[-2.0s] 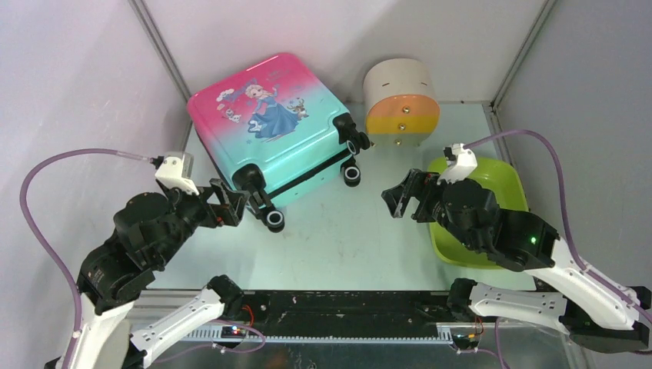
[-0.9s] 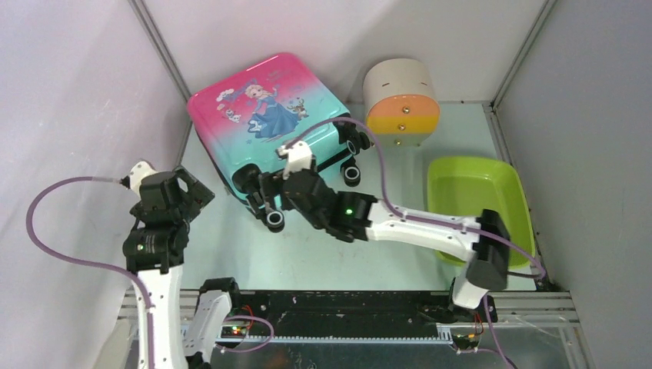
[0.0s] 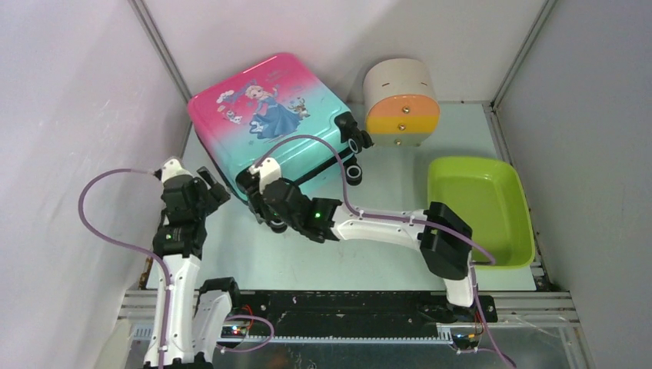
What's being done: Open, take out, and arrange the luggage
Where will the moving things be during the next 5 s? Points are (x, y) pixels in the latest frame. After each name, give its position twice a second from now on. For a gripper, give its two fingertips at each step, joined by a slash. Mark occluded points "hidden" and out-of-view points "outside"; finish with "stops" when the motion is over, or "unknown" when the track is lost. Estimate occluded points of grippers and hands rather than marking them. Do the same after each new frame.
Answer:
robot's left gripper: (199, 201)/(221, 187) (231, 199)/(242, 198) (231, 196)/(240, 197) (236, 193)/(243, 194) (243, 193)/(243, 193) (250, 201)/(250, 201) (256, 204)/(256, 204) (265, 212)/(265, 212) (273, 213)/(273, 213) stops
robot's right gripper: (253, 203)/(267, 194) (264, 204)/(277, 194) (267, 203)/(280, 194) (269, 202)/(281, 193) (270, 201)/(283, 192) (270, 201)/(282, 192) (271, 200)/(283, 192) (270, 200)/(283, 193) (270, 200)/(283, 193) (269, 200)/(285, 193) (284, 203)/(306, 195)

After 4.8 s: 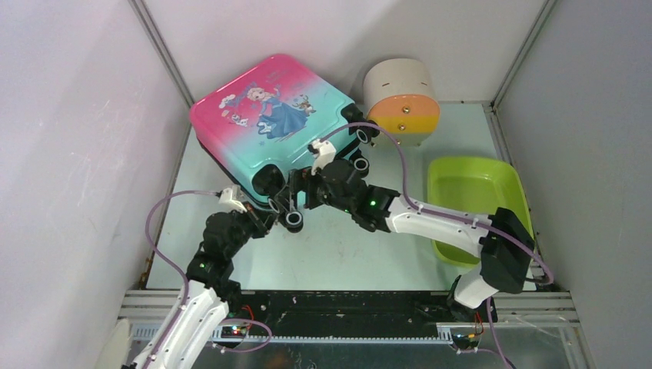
robot's left gripper: (278, 213)/(278, 213) (280, 211)/(280, 211) (281, 211)/(281, 211) (281, 211)/(281, 211) (282, 211)/(282, 211) (279, 211)/(282, 208) (264, 212)/(273, 207) (254, 209)/(267, 203) (255, 201)/(272, 189) (267, 203)/(288, 185) (276, 206)/(297, 188)
robot's right gripper: (276, 198)/(301, 189) (295, 210)/(310, 209) (284, 217)/(290, 218) (280, 218)/(283, 220) stops

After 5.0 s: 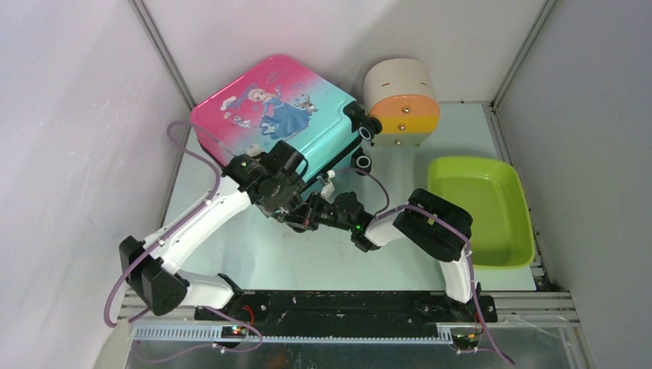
pink and teal suitcase: (278, 136) (278, 137) (277, 141) (277, 142) (277, 143) (277, 144) (277, 144) (277, 144) (277, 144) (275, 146) (270, 149)
robot's left gripper: (277, 207)/(298, 189) (279, 200)/(288, 191) (264, 207)/(275, 197) (264, 209)/(274, 199) (267, 208)/(277, 198) (267, 209)/(276, 199) (265, 208)/(275, 198) (266, 208)/(275, 198) (265, 208)/(274, 197) (260, 213)/(269, 202) (240, 218)/(249, 206)
robot's right gripper: (280, 218)/(280, 218) (285, 219)/(285, 219) (295, 213)/(296, 214) (288, 211)/(292, 207) (274, 235)/(285, 219) (266, 226)/(280, 211) (267, 220)/(278, 211) (265, 218)/(279, 210) (276, 215)/(276, 215) (301, 199)/(301, 199) (314, 192)/(314, 192)

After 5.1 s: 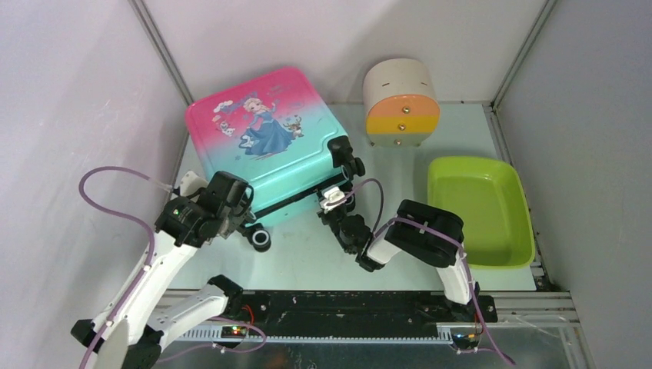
pink and teal suitcase: (269, 150) (267, 151) (264, 152) (259, 153) (259, 153) (259, 153) (259, 153) (259, 153) (259, 153) (258, 154) (250, 159)
robot's left gripper: (233, 220)/(242, 208) (227, 222)/(237, 209) (219, 223)/(229, 211) (206, 224)/(218, 211) (185, 211)/(212, 188) (219, 184)/(252, 172) (257, 169)/(286, 159) (311, 149)/(341, 138) (321, 177)/(346, 167) (327, 182)/(345, 175) (321, 191)/(334, 185)
robot's right gripper: (319, 191)/(319, 191) (326, 190)/(326, 190) (333, 189)/(333, 189) (335, 187)/(335, 187) (334, 188)/(334, 188) (334, 187)/(334, 187) (334, 188)/(334, 188) (334, 188)/(334, 188) (334, 188)/(334, 188) (335, 188)/(335, 188) (330, 196)/(330, 196)

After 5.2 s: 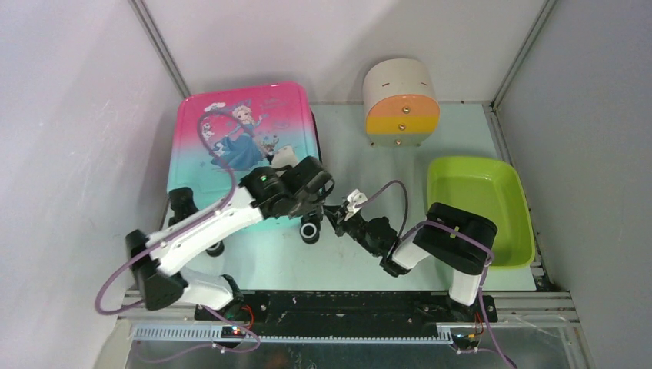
pink and teal suitcase: (246, 162) (239, 167) (237, 169) (234, 173) (232, 175) (232, 175) (232, 175) (232, 175) (232, 175) (232, 175) (249, 171)
robot's left gripper: (303, 206)/(316, 200) (288, 220)/(301, 213) (283, 224)/(297, 218) (269, 234)/(283, 228) (239, 250)/(260, 238) (208, 241)/(228, 222) (190, 254)/(199, 233) (208, 259)/(213, 239) (209, 256)/(214, 236) (206, 254)/(211, 236) (201, 240)/(208, 224)
robot's right gripper: (323, 205)/(323, 205) (326, 189)/(326, 189) (324, 149)/(324, 149) (328, 152)/(328, 152) (348, 163)/(348, 163) (336, 161)/(346, 156) (323, 162)/(333, 154) (324, 174)/(331, 160) (317, 171)/(324, 155) (322, 166)/(322, 165) (339, 180)/(339, 180)

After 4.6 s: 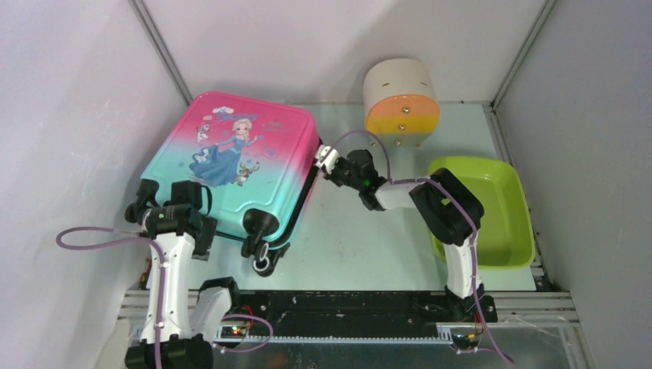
pink and teal suitcase: (232, 175) (252, 171) (266, 167) (270, 163) (273, 161) (273, 161) (272, 165) (271, 171) (270, 174) (261, 174) (261, 174)
robot's left gripper: (206, 254)/(211, 236) (199, 235)/(207, 219) (178, 190)/(196, 172) (218, 182)/(240, 176) (256, 195)/(283, 204) (264, 219)/(287, 231) (269, 230)/(284, 236) (259, 243)/(274, 248) (252, 247)/(267, 251) (241, 244)/(263, 247) (190, 222)/(217, 205)
robot's right gripper: (323, 167)/(323, 166) (340, 183)/(341, 182) (327, 206)/(328, 205) (343, 193)/(344, 192) (347, 189)/(348, 188) (347, 189)/(348, 188) (346, 191)/(346, 190) (360, 183)/(361, 182) (369, 164)/(370, 163) (358, 156)/(359, 155) (358, 156)/(358, 155)

